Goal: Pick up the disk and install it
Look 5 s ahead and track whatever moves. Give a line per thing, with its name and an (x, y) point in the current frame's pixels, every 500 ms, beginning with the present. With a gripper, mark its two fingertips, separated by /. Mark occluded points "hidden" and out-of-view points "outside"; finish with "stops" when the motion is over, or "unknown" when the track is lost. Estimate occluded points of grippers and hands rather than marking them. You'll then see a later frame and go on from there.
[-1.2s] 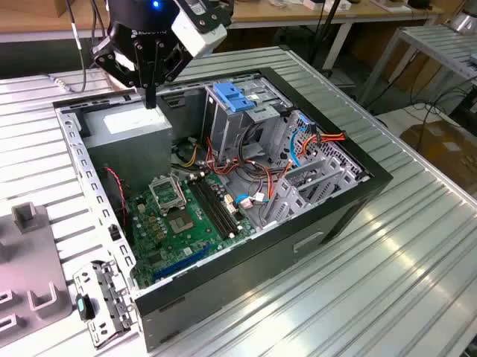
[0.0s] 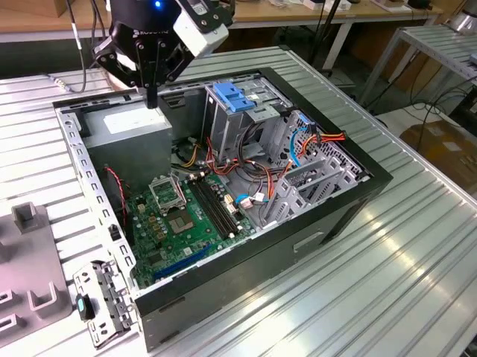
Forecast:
gripper: (153, 106)/(153, 106) (154, 106)/(154, 106) (156, 105)/(156, 105) (159, 105)/(159, 105) (161, 105)/(161, 105) (158, 105)/(158, 105) (129, 111)/(129, 111) (114, 114)/(113, 115) (94, 119)/(94, 119) (65, 125)/(65, 125) (40, 130)/(40, 130)

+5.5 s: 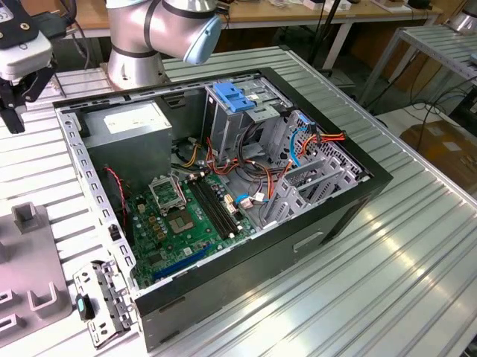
gripper: (21, 132)/(21, 132) (20, 132)/(20, 132) outside outside outside outside outside outside outside outside outside

